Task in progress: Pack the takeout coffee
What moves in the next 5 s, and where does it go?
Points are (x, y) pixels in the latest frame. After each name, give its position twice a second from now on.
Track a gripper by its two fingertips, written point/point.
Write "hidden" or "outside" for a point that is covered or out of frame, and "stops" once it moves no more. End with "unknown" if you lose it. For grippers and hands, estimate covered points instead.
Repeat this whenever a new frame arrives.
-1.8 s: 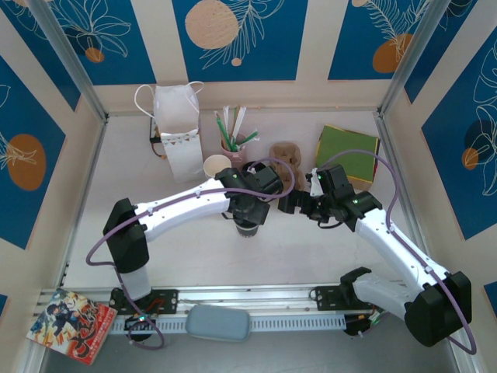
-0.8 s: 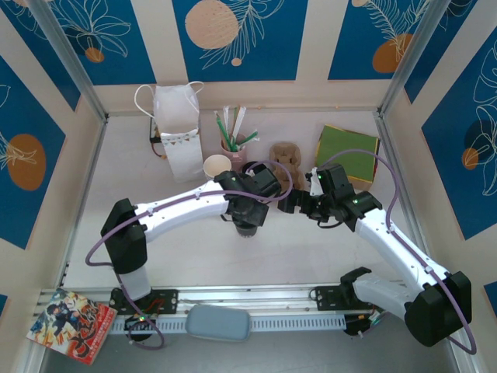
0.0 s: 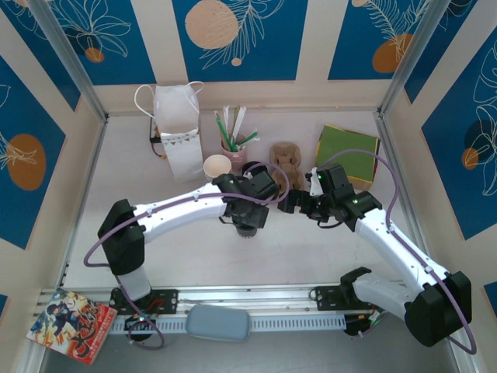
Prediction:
robot's left gripper: (236, 211)/(257, 218) (233, 211)/(258, 220) (232, 208)/(258, 215) (214, 214)/(233, 214) (217, 216)/(235, 215) (218, 218)/(235, 217) (219, 220)/(236, 219) (218, 217)/(234, 215) (220, 213)/(234, 210) stops
robot's right gripper: (281, 204)/(305, 210) (279, 206)/(302, 212) (274, 207)/(298, 212) (263, 211)/(278, 213) (253, 217)/(266, 217) (252, 219)/(262, 218) (251, 219)/(261, 219) (251, 219)/(261, 219) (251, 219)/(261, 218) (251, 219)/(261, 218) (249, 214)/(261, 213)

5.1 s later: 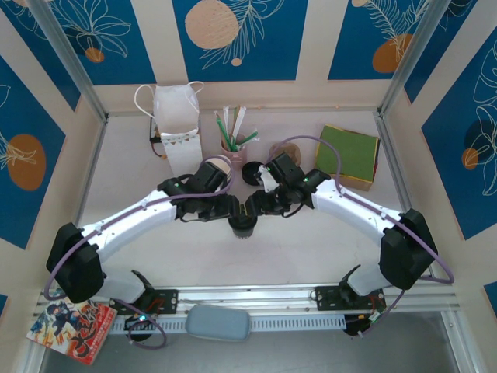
robot's left gripper: (221, 213)/(235, 211) (223, 218)/(231, 216) (225, 219)/(233, 217) (226, 219)/(234, 217) (227, 219)/(234, 217) (227, 219)/(235, 217) (225, 218)/(235, 217) (222, 213)/(238, 211) (205, 184)/(233, 181) (171, 150)/(198, 145) (185, 117)/(200, 113)
robot's right gripper: (248, 212)/(260, 211) (244, 205)/(255, 205) (244, 206)/(253, 206) (244, 206)/(253, 206) (248, 205)/(260, 204) (253, 219)/(264, 218) (252, 219)/(263, 218) (251, 210)/(265, 209) (255, 191)/(279, 192) (254, 171)/(280, 174) (262, 173)/(287, 176)

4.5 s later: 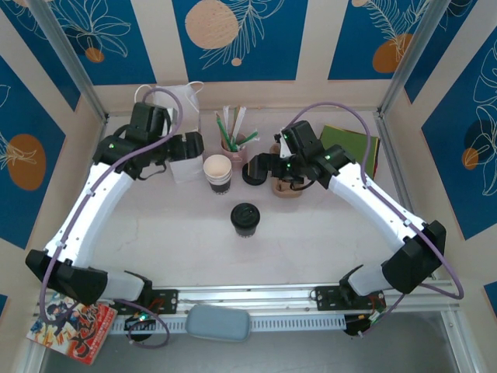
white printed paper bag with handles: (181, 136) (181, 136) (181, 136) (177, 141) (167, 154) (169, 175) (168, 185) (174, 185) (179, 185) stops
robot's left gripper: (171, 149)/(198, 145) (185, 116)/(200, 113) (189, 117)/(202, 115) (192, 117)/(193, 117) (179, 131)/(180, 131) (186, 159)/(186, 159) (180, 166)/(189, 165) (170, 146)/(186, 144) (185, 133)/(190, 132) (196, 134)/(205, 133) (173, 133)/(194, 130)
robot's right gripper: (254, 171)/(280, 174) (262, 173)/(287, 176) (273, 166)/(297, 171) (276, 164)/(299, 170) (272, 164)/(294, 169) (266, 167)/(288, 172) (263, 170)/(285, 174) (261, 171)/(283, 175) (261, 171)/(284, 175) (261, 171)/(283, 175) (238, 149)/(258, 151)

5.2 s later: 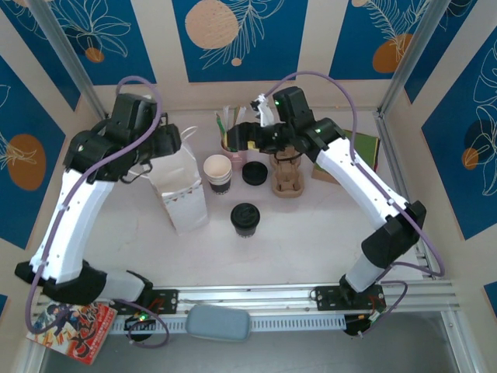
robot's left gripper: (152, 140)/(173, 136) (130, 182)/(150, 176) (139, 193)/(159, 187) (140, 192)/(160, 187) (139, 193)/(158, 187) (139, 195)/(157, 189) stops
robot's right gripper: (226, 143)/(246, 144) (190, 133)/(208, 133) (177, 138)/(199, 138) (181, 135)/(201, 136) (197, 141)/(215, 141) (213, 145)/(224, 145) (210, 157)/(220, 158) (206, 163)/(214, 163) (204, 169)/(212, 169) (206, 165)/(217, 165) (211, 151)/(225, 152)

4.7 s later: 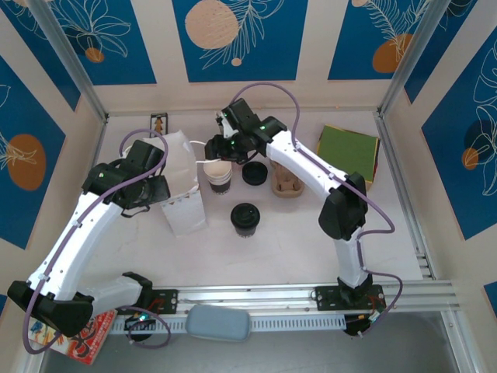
robot's right gripper: (209, 157)/(220, 157) (211, 150)/(227, 152) (198, 141)/(214, 143) (206, 136)/(224, 139) (220, 141)/(237, 147) (217, 145)/(229, 151) (214, 147)/(223, 153) (219, 147)/(221, 148) (220, 158)/(221, 158) (208, 170)/(209, 170) (203, 171)/(204, 171)

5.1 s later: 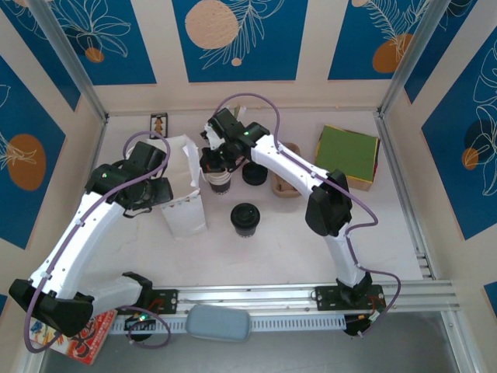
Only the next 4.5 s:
white printed paper bag with handles: (178, 188) (177, 188) (179, 189) (166, 188) (136, 190) (126, 194) (126, 194) (126, 194) (123, 195) (117, 194)
robot's left gripper: (145, 198)/(164, 193) (145, 198)/(164, 193) (146, 198)/(164, 193) (141, 184)/(168, 177) (141, 175)/(170, 169) (129, 178)/(164, 170) (143, 155)/(169, 151) (147, 159)/(168, 157) (150, 162)/(158, 161) (146, 158)/(146, 158)
robot's right gripper: (203, 171)/(204, 171) (205, 160)/(214, 159) (210, 142)/(227, 140) (209, 134)/(230, 132) (232, 128)/(257, 129) (226, 136)/(251, 136) (237, 150)/(262, 150) (249, 149)/(273, 151) (254, 143)/(278, 147) (253, 142)/(275, 146)

